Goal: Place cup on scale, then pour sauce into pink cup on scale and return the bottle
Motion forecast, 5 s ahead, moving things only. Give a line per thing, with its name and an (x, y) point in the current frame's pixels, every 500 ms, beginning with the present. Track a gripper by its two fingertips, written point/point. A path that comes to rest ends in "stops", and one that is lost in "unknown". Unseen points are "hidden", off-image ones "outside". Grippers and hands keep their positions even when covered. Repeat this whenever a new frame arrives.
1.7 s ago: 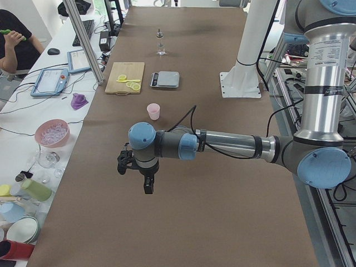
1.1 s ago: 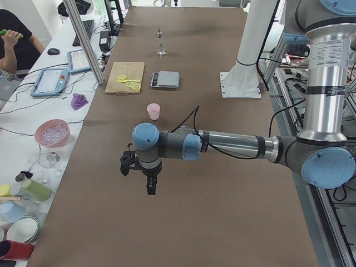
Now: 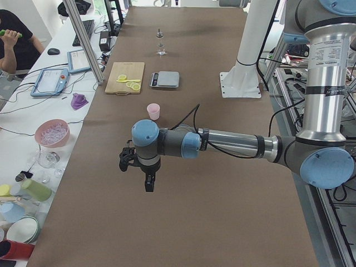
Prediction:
robot's left gripper: (152, 188)/(154, 169) (145, 183)/(149, 164) (145, 181)/(149, 162) (144, 181)/(148, 162) (136, 159)/(139, 142) (141, 127)/(141, 112) (148, 115)/(147, 103) (151, 112)/(150, 101) (152, 118)/(152, 107) (153, 118)/(152, 109) (154, 118)/(153, 110)

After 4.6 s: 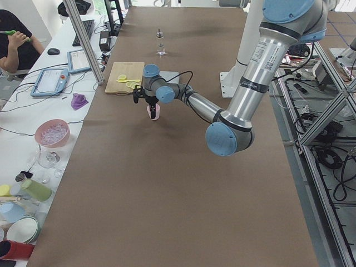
pink cup: (154, 111) (154, 111) (154, 112) (154, 112) (150, 104) (150, 95) (153, 82) (156, 75) (160, 72) (163, 70) (164, 72)
robot's left gripper: (153, 118)/(152, 109) (154, 118)/(154, 110) (155, 118)/(155, 112) (155, 117)/(155, 115) (153, 112)/(153, 112) (149, 98)/(149, 97) (154, 82)/(154, 82) (162, 75)/(161, 75) (165, 74)/(165, 73) stops

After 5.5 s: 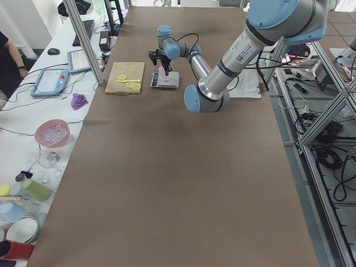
robot's left gripper: (167, 75)/(167, 75) (169, 77)/(166, 71) (170, 73)/(166, 64) (167, 82)/(163, 73) (162, 94)/(159, 84) (161, 102)/(159, 92) (162, 105)/(159, 95) (161, 107)/(159, 97) (160, 108)/(158, 98) stops
robot's right gripper: (180, 3)/outside (180, 3)/outside (180, 3)/outside (180, 3)/outside (180, 9)/(178, 5) (180, 20)/(177, 15) (180, 27)/(176, 22) (177, 33)/(173, 28) (173, 37)/(170, 31) (169, 40)/(166, 34) (168, 42)/(165, 37)

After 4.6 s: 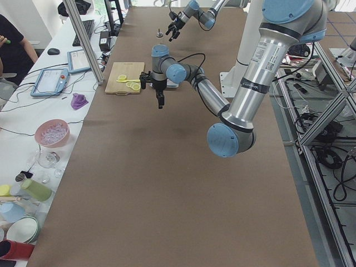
clear glass sauce bottle: (161, 44) (161, 44) (161, 44) (161, 44) (161, 44) (161, 44) (161, 44) (160, 42) (158, 38) (157, 35) (161, 38)
robot's left gripper: (160, 109)/(158, 98) (160, 110)/(158, 100) (159, 113)/(157, 102) (159, 114)/(156, 104) (159, 114)/(156, 104) (158, 114)/(156, 104) (158, 114)/(156, 104) (158, 113)/(156, 103) (158, 113)/(156, 103) (156, 114)/(154, 103) (155, 117)/(152, 107)
robot's right gripper: (169, 41)/(166, 35) (167, 43)/(164, 37) (166, 46)/(163, 40) (165, 48)/(162, 42) (163, 47)/(160, 40) (161, 48)/(158, 42) (160, 49)/(158, 44) (159, 48)/(157, 44) (157, 44)/(155, 40) (157, 39)/(155, 32) (162, 42)/(160, 33)

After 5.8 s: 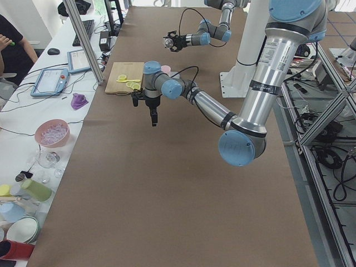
clear glass sauce bottle: (168, 43) (167, 45) (165, 47) (163, 49) (161, 50) stops
robot's left gripper: (154, 126)/(152, 115) (155, 129)/(153, 118) (155, 131)/(153, 120) (152, 136)/(150, 125) (152, 137)/(150, 126) (152, 138)/(150, 126) (151, 139)/(150, 128) (150, 141)/(149, 130) stops
robot's right gripper: (165, 45)/(164, 37) (164, 48)/(163, 40) (161, 48)/(160, 40) (159, 49)/(158, 41) (158, 50)/(157, 42) (156, 49)/(156, 41) stops

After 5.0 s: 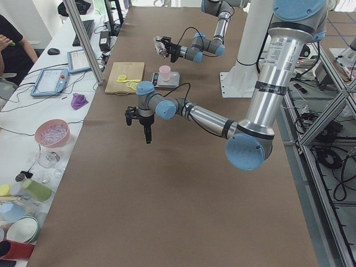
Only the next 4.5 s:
clear glass sauce bottle: (160, 47) (162, 46) (163, 44) (164, 42) (165, 41) (162, 38) (159, 35) stops
robot's left gripper: (148, 143)/(147, 131) (148, 142)/(147, 131) (147, 142)/(146, 130) (146, 140)/(144, 128) (145, 137)/(144, 125) (145, 134)/(144, 122) (146, 131)/(144, 119) stops
robot's right gripper: (155, 46)/(156, 39) (156, 48)/(157, 40) (158, 49)/(158, 40) (161, 47)/(161, 38) (161, 45)/(161, 38) (159, 39)/(159, 34) stops

